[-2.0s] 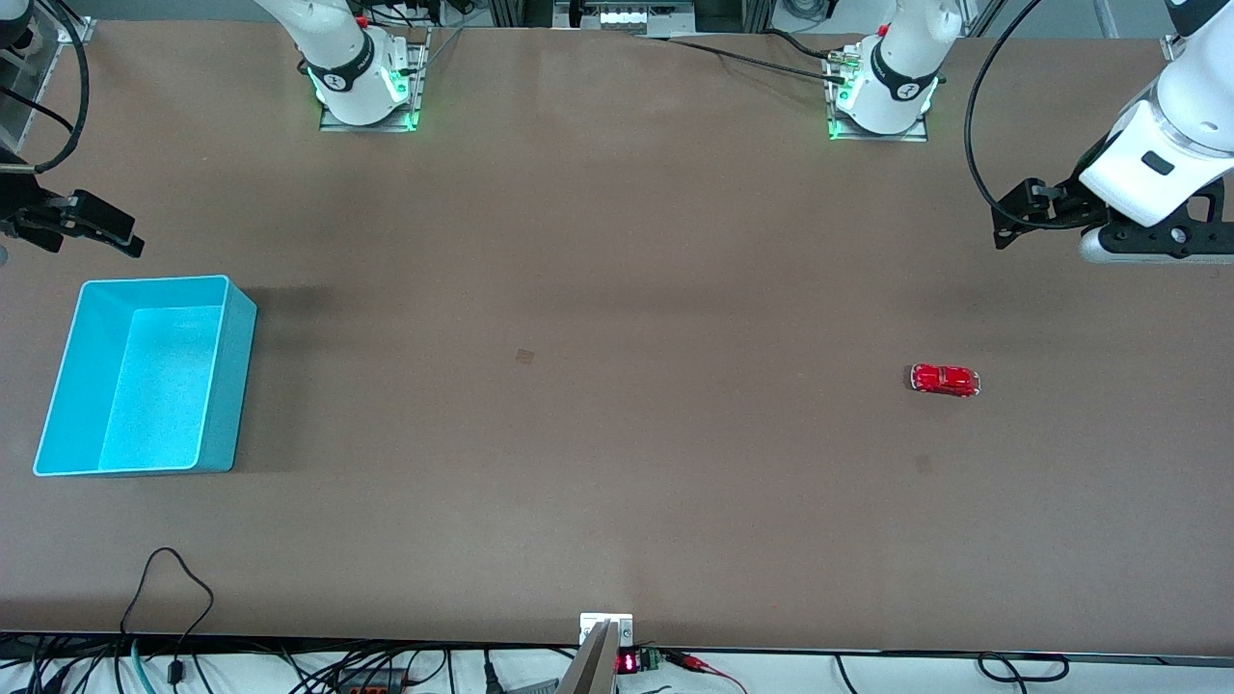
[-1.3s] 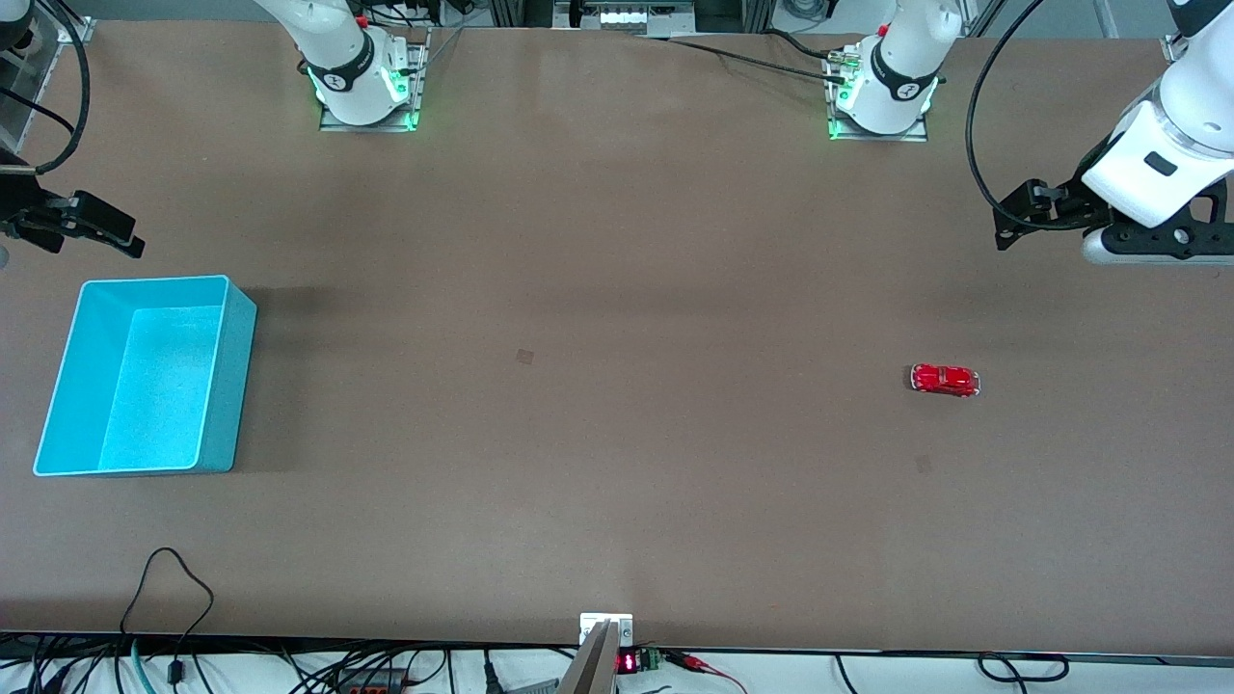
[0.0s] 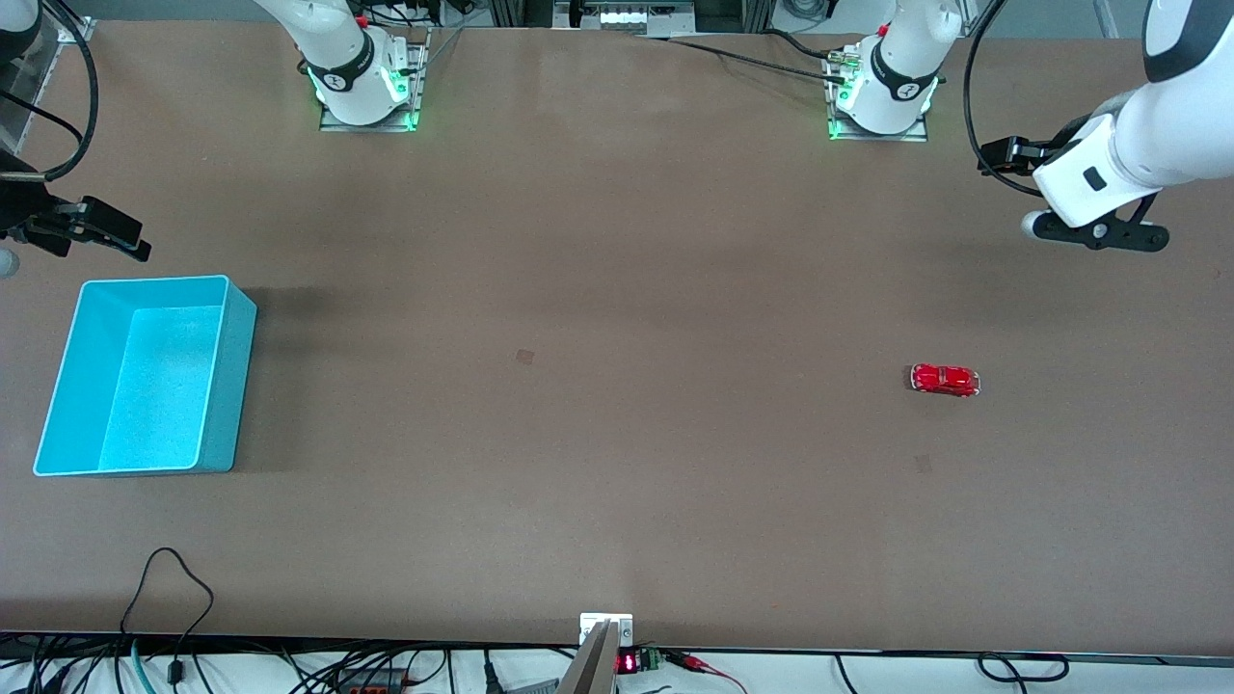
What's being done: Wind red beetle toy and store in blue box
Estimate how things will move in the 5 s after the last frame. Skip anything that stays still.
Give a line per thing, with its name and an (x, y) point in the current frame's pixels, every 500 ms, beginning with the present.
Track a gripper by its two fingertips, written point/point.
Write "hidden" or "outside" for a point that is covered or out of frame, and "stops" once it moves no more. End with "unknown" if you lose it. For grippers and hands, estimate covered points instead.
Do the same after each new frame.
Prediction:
red beetle toy car: (945, 380) (945, 380) (945, 380) (945, 380) (945, 380) (945, 380) (945, 380) (945, 383) (945, 384) (971, 384) (1009, 382)
robot's left gripper: (989, 167)/(1062, 175) (1013, 200)/(1068, 239) (990, 261)/(1027, 310) (968, 329)/(988, 380) (959, 349)/(969, 399) (959, 351)/(967, 398) (952, 359)/(959, 401) (951, 370)/(954, 392) (951, 370)/(954, 392) (976, 369)/(982, 391) (1016, 368)/(1021, 391)

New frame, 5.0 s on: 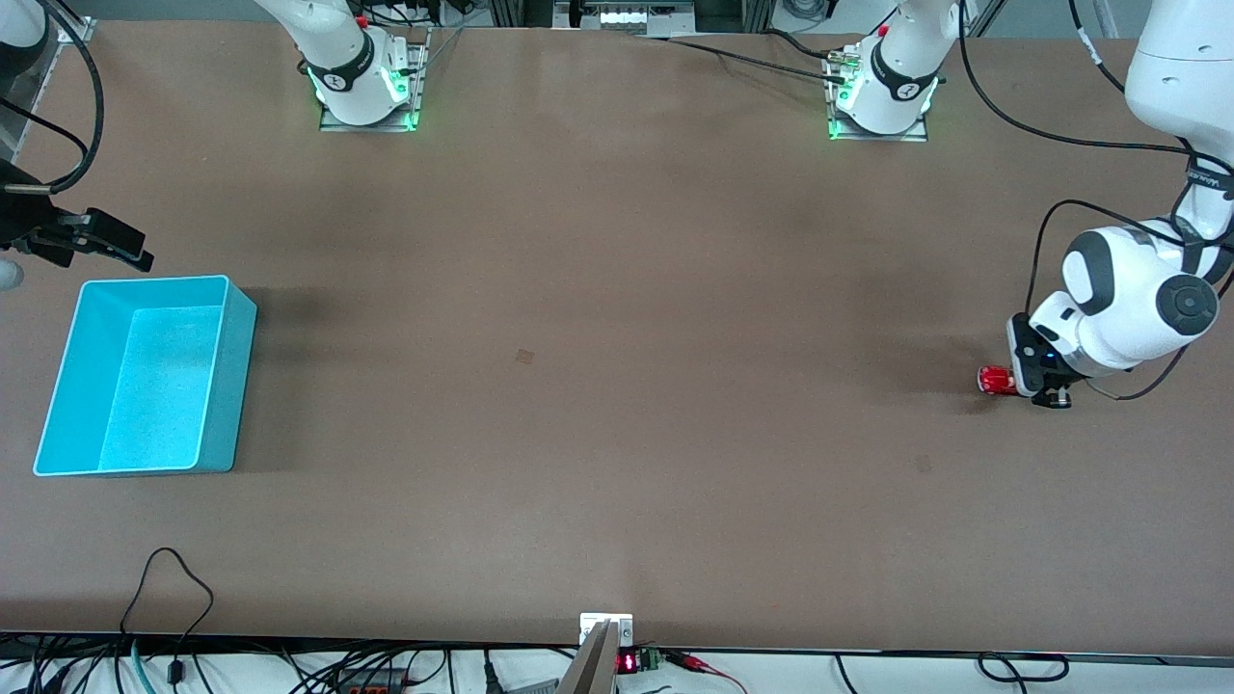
red beetle toy car: (1010, 382) (1027, 383) (1041, 384) (1049, 386) (1009, 384) (817, 374) (603, 362) (388, 350) (290, 345) stops
robot's left gripper: (1018, 368)/(1022, 391) (1035, 369)/(1040, 391) (1048, 370)/(1054, 393) (1055, 371)/(1062, 393) (1057, 359)/(1070, 400) (1064, 356)/(1080, 404) (1095, 338)/(1114, 387) (1133, 300)/(1158, 351) (1166, 272)/(1197, 326) (1132, 249)/(1172, 301) (1027, 220)/(1085, 263)
robot's right gripper: (73, 260)/(145, 264) (74, 260)/(146, 264) (70, 259)/(142, 263) (71, 258)/(143, 261) (71, 258)/(143, 261) (71, 258)/(143, 261) (72, 258)/(144, 261) (77, 258)/(149, 261) (85, 259)/(157, 261) (114, 272)/(185, 271) (157, 290)/(226, 285)

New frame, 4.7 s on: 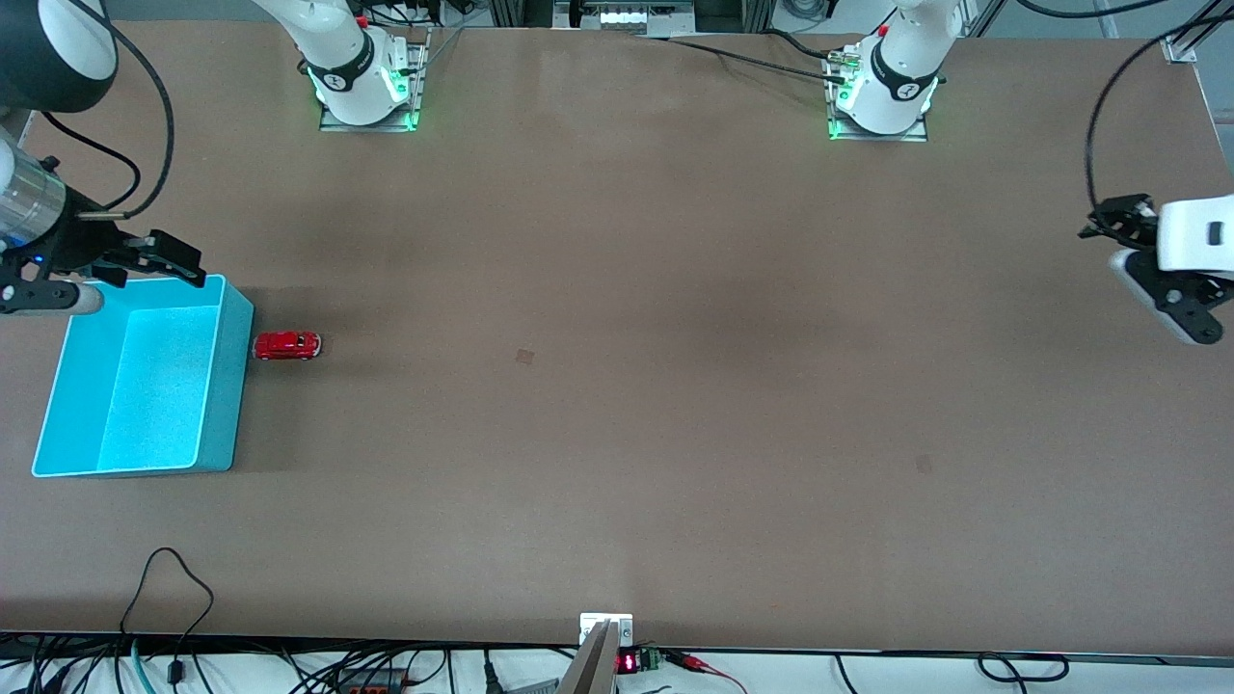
red beetle toy car: (287, 345) (287, 345) (287, 345) (287, 345) (287, 345) (287, 345) (287, 345) (287, 345) (290, 349) (270, 365) (231, 389)
robot's left gripper: (1086, 232)/(1135, 280) (983, 215)/(1047, 251) (942, 216)/(1016, 236) (985, 263)/(1063, 272) (1000, 261)/(1075, 261) (996, 260)/(1070, 258) stops
robot's right gripper: (128, 280)/(199, 279) (183, 311)/(249, 302) (234, 340)/(287, 312) (252, 380)/(283, 332) (275, 367)/(287, 317) (284, 368)/(291, 319) (289, 370)/(293, 322) (295, 363)/(299, 326) (296, 361)/(299, 336) (279, 376)/(292, 351) (227, 406)/(255, 387)

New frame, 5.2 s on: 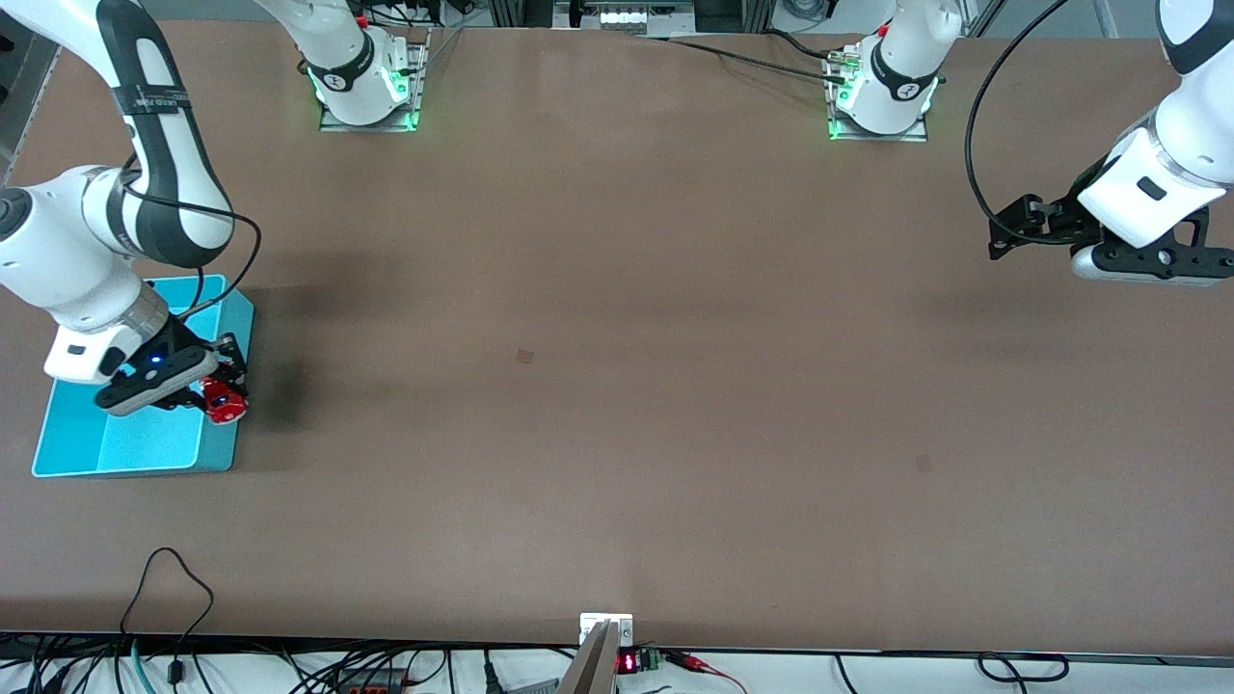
red beetle toy car: (218, 397) (160, 372) (150, 387) (162, 389) (174, 390) stops
robot's right gripper: (213, 408)/(243, 392) (159, 377)/(188, 370) (148, 396)/(174, 391) (177, 394)/(201, 391) (163, 402)/(199, 397) (138, 409)/(185, 400) (104, 402)/(158, 389) (141, 374)/(202, 366) (93, 278)/(160, 282) (67, 255)/(142, 259) (74, 234)/(147, 237)

